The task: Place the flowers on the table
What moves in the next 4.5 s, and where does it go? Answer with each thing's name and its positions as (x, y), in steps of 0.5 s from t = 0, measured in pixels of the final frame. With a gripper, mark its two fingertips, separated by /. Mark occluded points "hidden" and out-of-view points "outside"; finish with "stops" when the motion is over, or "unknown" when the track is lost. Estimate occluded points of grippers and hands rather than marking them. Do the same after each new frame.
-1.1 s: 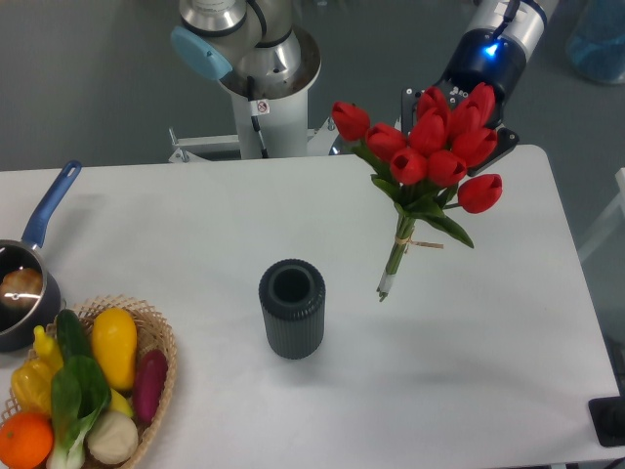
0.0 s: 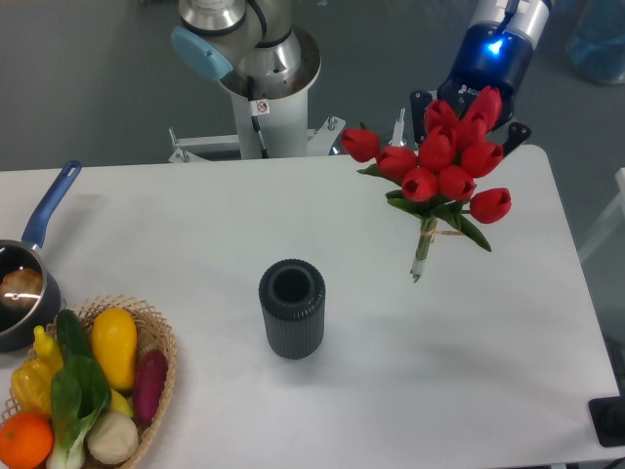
red tulip bouquet: (439, 174) (453, 180) (466, 186) (479, 192) (480, 200) (462, 224) (431, 267) (415, 293) stops
gripper: (452, 199)/(425, 189) (465, 201)/(438, 193) (490, 203)/(463, 197) (500, 189)/(475, 186) (501, 187)/(477, 184) (476, 210)/(452, 204) (452, 242)/(430, 235) (438, 260)/(417, 252) (465, 265)/(414, 245) (484, 243)/(426, 225)

